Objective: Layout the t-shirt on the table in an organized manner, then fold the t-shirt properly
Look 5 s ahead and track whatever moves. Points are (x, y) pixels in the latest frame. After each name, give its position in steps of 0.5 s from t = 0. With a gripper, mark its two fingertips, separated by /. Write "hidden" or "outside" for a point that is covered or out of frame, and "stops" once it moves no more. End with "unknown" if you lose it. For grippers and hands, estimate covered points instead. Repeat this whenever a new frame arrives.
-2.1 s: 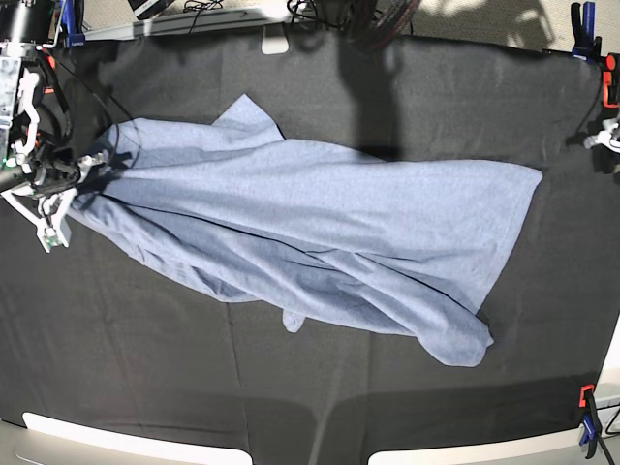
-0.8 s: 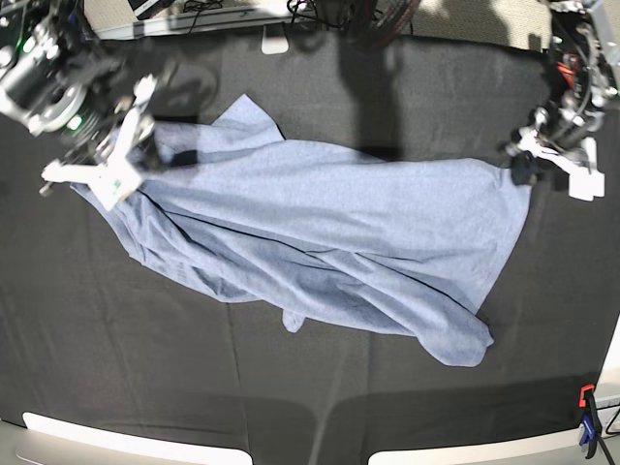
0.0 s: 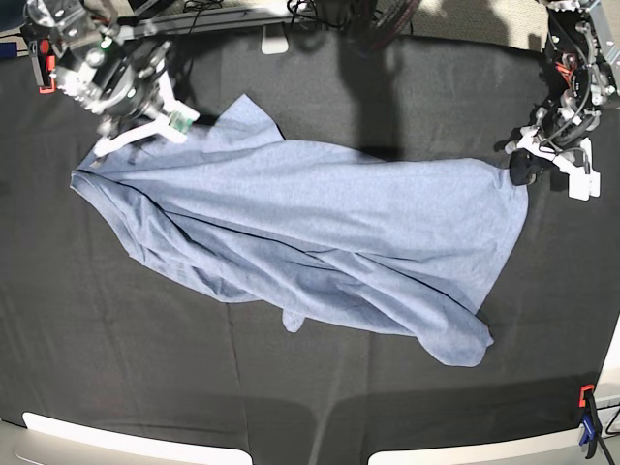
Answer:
blue t-shirt: (318, 227) (318, 227) (318, 227) (318, 227) (318, 226) (318, 224) (318, 222) (321, 203) (322, 193) stops
robot's left gripper: (514, 178)/(513, 178) (514, 178)/(513, 178) (514, 178)/(513, 178) (512, 179)/(511, 179) (512, 179)/(512, 179) (513, 179)/(512, 180) (517, 172)/(516, 172) (572, 116)/(571, 116) (566, 91)/(565, 91) (591, 117)/(571, 117) (524, 173)/(502, 167)
robot's right gripper: (164, 125)/(154, 140) (158, 135)/(149, 150) (154, 137)/(151, 142) (140, 124)/(137, 130) (172, 131)/(158, 153) (172, 152)/(160, 170) (155, 150)/(154, 150) (114, 112)/(113, 113) (111, 112)/(110, 112) (104, 121)/(96, 141) (164, 258)/(146, 268)

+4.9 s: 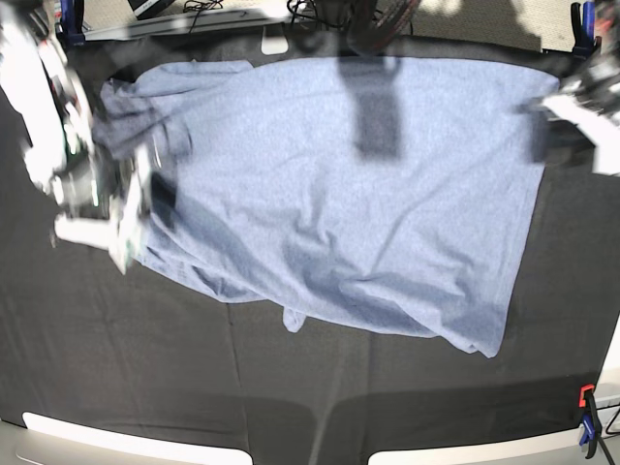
blue t-shirt: (321, 189) (321, 189) (321, 189) (318, 194) (310, 207) (301, 216) stops
robot's left gripper: (555, 161)/(534, 158) (521, 181)/(498, 176) (518, 163)/(496, 160) (518, 162)/(496, 159) (517, 158)/(495, 155) (517, 159)/(495, 155) (517, 160)/(495, 156) (525, 165)/(503, 161) (578, 132)/(559, 131) (553, 110)/(536, 111) (513, 108)/(498, 107)
robot's right gripper: (144, 226)/(127, 239) (212, 329)/(191, 337) (238, 294)/(220, 307) (205, 331)/(204, 332) (150, 386)/(148, 387) (119, 370)/(105, 370) (125, 383)/(99, 384) (129, 316)/(101, 323) (103, 216)/(72, 225) (120, 178)/(89, 188) (148, 141)/(118, 158)

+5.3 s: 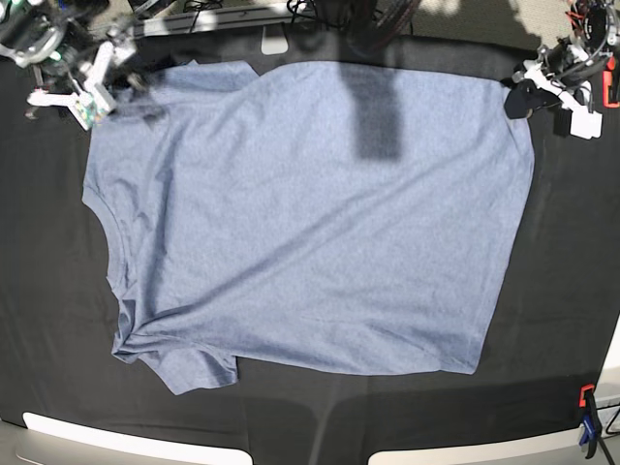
blue t-shirt: (301, 216) (301, 216) (302, 219) (306, 233) (304, 241) (303, 242) (303, 242) (304, 241) (313, 210) (313, 196) (318, 213)
robot's left gripper: (505, 107)/(504, 107) (505, 107)/(504, 107) (505, 107)/(504, 107) (522, 146)/(521, 146) (526, 151)/(525, 151) (526, 151)/(525, 151) (526, 150)/(525, 150) (525, 145)/(524, 145) (565, 105)/(564, 105) (565, 104)/(565, 104) (572, 118)/(571, 118)
robot's right gripper: (142, 89)/(115, 111) (126, 67)/(109, 97) (150, 88)/(139, 110) (137, 158)/(136, 159) (175, 165)/(156, 188) (165, 109)/(150, 133) (185, 121)/(175, 142) (168, 137)/(167, 138) (148, 53)/(148, 54) outside (170, 138)/(170, 139)

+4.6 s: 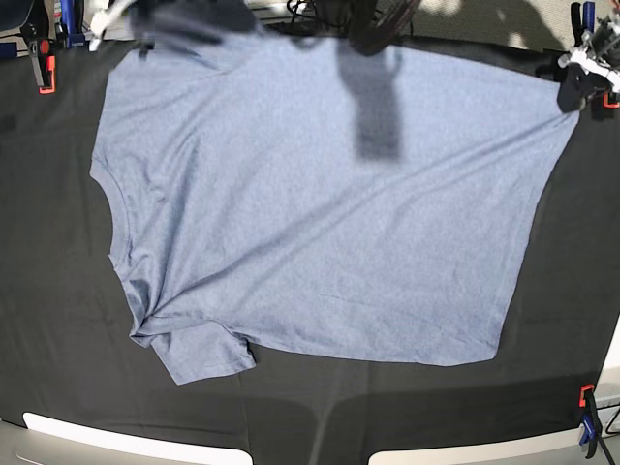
blue t-shirt: (313, 195) (319, 217) (315, 237) (316, 236) (319, 229) (319, 229) (319, 229) (318, 230) (314, 237) (310, 246) (309, 247)
robot's left gripper: (567, 108)/(566, 108) (573, 124)/(572, 124) (583, 158)/(582, 158) (579, 156)/(578, 156) (582, 113)/(568, 117) (581, 108)/(564, 114) (552, 94)/(552, 94) (571, 120)/(570, 120) (583, 187)/(582, 188) (577, 192)/(576, 193) (563, 206)/(562, 207)
robot's right gripper: (145, 23)/(145, 24) (170, 161)/(169, 162) (176, 213)/(175, 215) (193, 218)/(192, 219) (192, 218)/(192, 219) (192, 218)/(191, 219) (191, 218)/(190, 219) (191, 218)/(190, 219) (190, 218)/(190, 219) (161, 235)/(161, 236) (153, 232)/(152, 233)

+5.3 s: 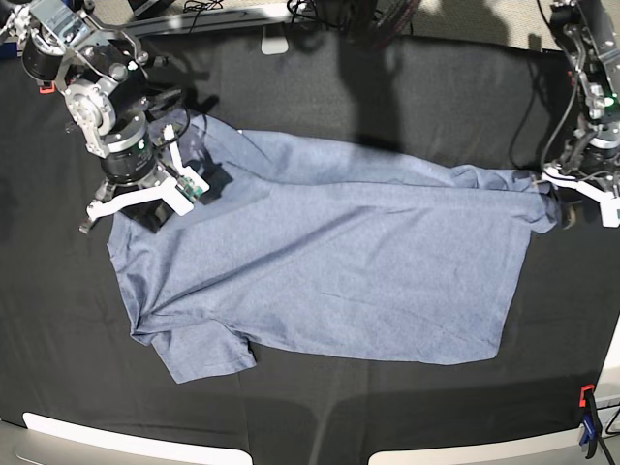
blue t-shirt: (309, 248) (309, 248) (309, 248) (309, 248) (309, 248) (310, 247) (312, 234) (306, 199) (305, 190) stops
robot's left gripper: (585, 218)/(563, 223) (551, 182)/(531, 172) (540, 177)/(529, 160) (537, 189)/(529, 176) (532, 177)/(531, 176) (534, 177)/(533, 176) (552, 138)/(552, 137) (547, 79)/(546, 78) (562, 83)/(556, 68) (575, 86)/(568, 67) (592, 202)/(574, 191)
robot's right gripper: (153, 232)/(149, 236) (165, 224)/(153, 235) (156, 213)/(143, 224) (146, 189)/(134, 199) (169, 84)/(148, 112) (177, 114)/(160, 136) (111, 114)/(111, 115) (103, 78)/(102, 79) (84, 69)/(83, 71) (95, 55)/(87, 65) (112, 177)/(98, 183)

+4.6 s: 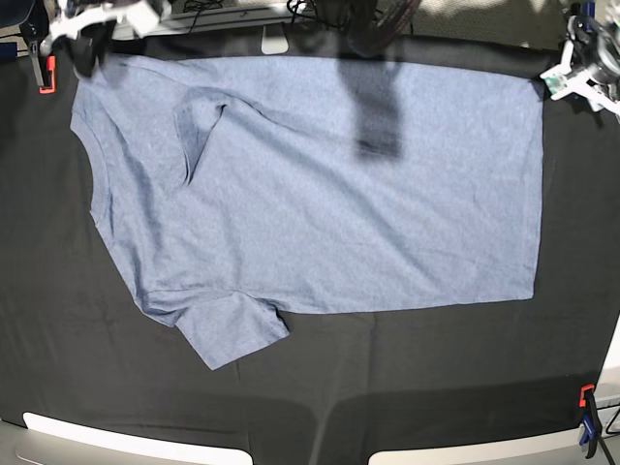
robot's left gripper: (578, 95)/(568, 76) (588, 221)/(571, 213) (549, 285)/(534, 287) (541, 288)/(527, 293) (511, 280)/(505, 282) (504, 278)/(504, 278) (505, 278)/(504, 278) (505, 280)/(505, 280) (507, 282)/(506, 282) (518, 302)/(518, 302) (548, 279)/(548, 279)
robot's right gripper: (97, 75)/(88, 84) (114, 212)/(99, 216) (137, 298)/(119, 300) (133, 322)/(115, 324) (154, 343)/(122, 345) (151, 322)/(125, 320) (165, 309)/(139, 310) (146, 304)/(120, 304) (152, 297)/(143, 297) (142, 321)/(141, 321) (123, 288)/(122, 288)

